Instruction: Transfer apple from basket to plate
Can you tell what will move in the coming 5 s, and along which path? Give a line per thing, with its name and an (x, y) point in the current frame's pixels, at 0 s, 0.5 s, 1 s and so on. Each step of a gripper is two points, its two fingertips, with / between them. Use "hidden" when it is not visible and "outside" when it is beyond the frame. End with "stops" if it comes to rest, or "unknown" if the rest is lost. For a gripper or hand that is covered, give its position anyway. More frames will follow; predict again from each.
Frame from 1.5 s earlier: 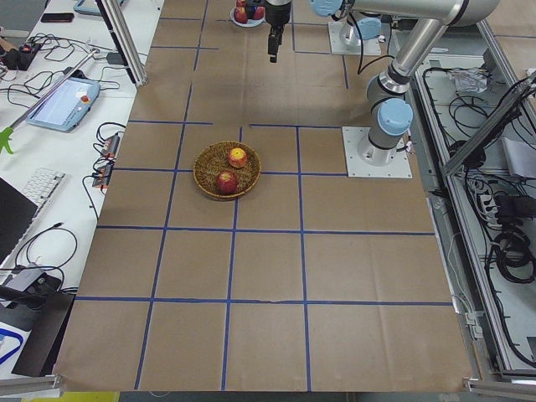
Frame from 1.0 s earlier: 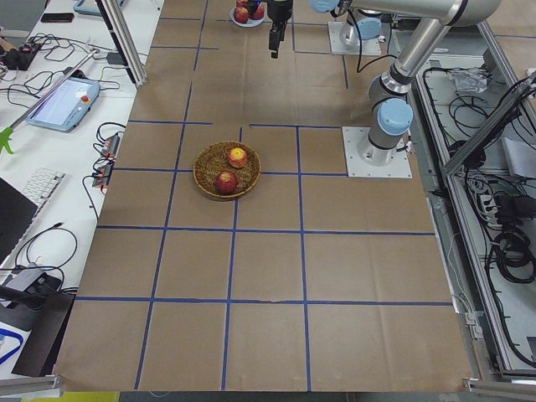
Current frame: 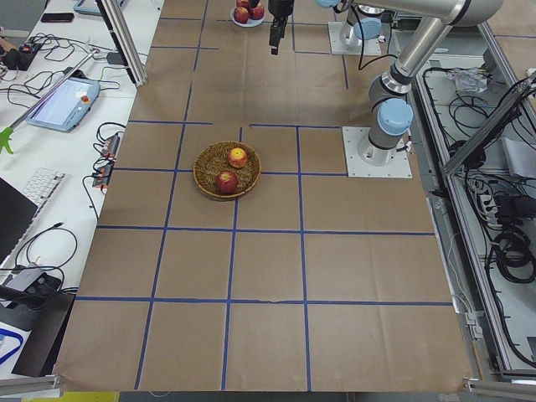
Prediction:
red-yellow apple: (238, 157) (238, 157) (238, 157) (238, 157) (238, 157) (238, 157) (239, 136) (241, 108) (243, 84) (245, 77) (245, 78)
right gripper: (275, 54)/(275, 49) (263, 87)/(262, 81) (251, 120)/(249, 113) (245, 136)/(244, 129) (240, 149)/(241, 141) (236, 161)/(238, 152) (237, 142)/(240, 133) (241, 113)/(242, 105) (244, 89)/(244, 82) (245, 81)/(244, 74) (243, 82)/(244, 74)

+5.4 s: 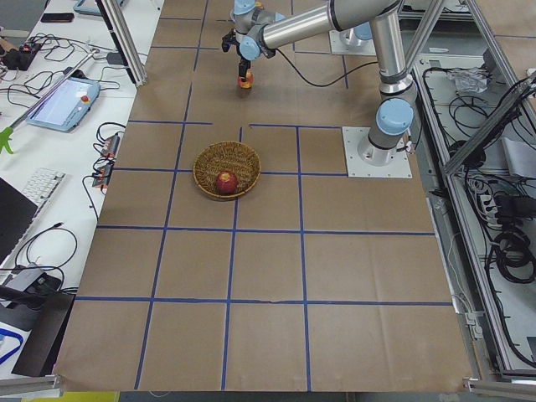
red-yellow apple: (245, 80) (245, 80) (245, 80) (245, 80) (245, 80) (245, 80) (245, 80) (245, 77) (241, 56) (238, 35) (237, 19)
right gripper: (242, 82)/(243, 74) (257, 69)/(258, 62) (268, 61)/(269, 55) (273, 62)/(273, 56) (277, 63)/(277, 58) stops
left gripper: outside outside outside outside (240, 64)/(240, 58) (241, 71)/(242, 64) (242, 79)/(243, 71) (243, 84)/(244, 76) (239, 62)/(241, 54) (235, 41)/(237, 33) (233, 24)/(236, 17)

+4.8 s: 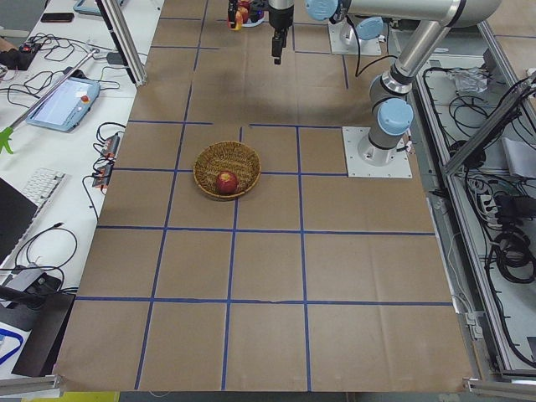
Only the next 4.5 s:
red-yellow apple: (235, 21) (239, 14) (242, 7) (245, 2) stops
left gripper: (232, 27)/(234, 19) (236, 19)/(238, 12) (239, 12)/(241, 5) (242, 6)/(244, 0) outside outside outside outside outside outside

